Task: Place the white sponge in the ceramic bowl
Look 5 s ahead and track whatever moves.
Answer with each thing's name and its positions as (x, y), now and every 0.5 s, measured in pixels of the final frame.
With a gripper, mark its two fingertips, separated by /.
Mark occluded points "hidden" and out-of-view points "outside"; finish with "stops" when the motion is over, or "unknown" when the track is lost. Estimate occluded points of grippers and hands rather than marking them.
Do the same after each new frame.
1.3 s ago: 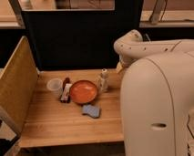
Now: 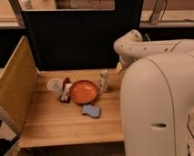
robot's right gripper: (118, 73)/(136, 64) (117, 73)/(135, 65) (114, 76)/(133, 68) (113, 82)/(131, 73) (104, 92)/(121, 80) (103, 93)/(120, 81) (94, 106)/(108, 90) (88, 108)/(101, 93) (86, 111)/(98, 96) (86, 111)/(98, 96) (88, 117)/(100, 103)

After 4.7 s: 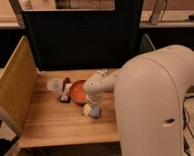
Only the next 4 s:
blue-grey sponge: (91, 111) (91, 111) (91, 111) (94, 111) (101, 106) (101, 94) (86, 89) (78, 86) (78, 86)
robot's right gripper: (86, 115)/(98, 100) (88, 117)/(100, 104) (88, 116)/(96, 106) (92, 113)/(93, 111) (103, 105)/(104, 104) (102, 92)/(102, 91) (87, 89)/(88, 88) (78, 88)/(81, 84) (75, 93)/(84, 79)

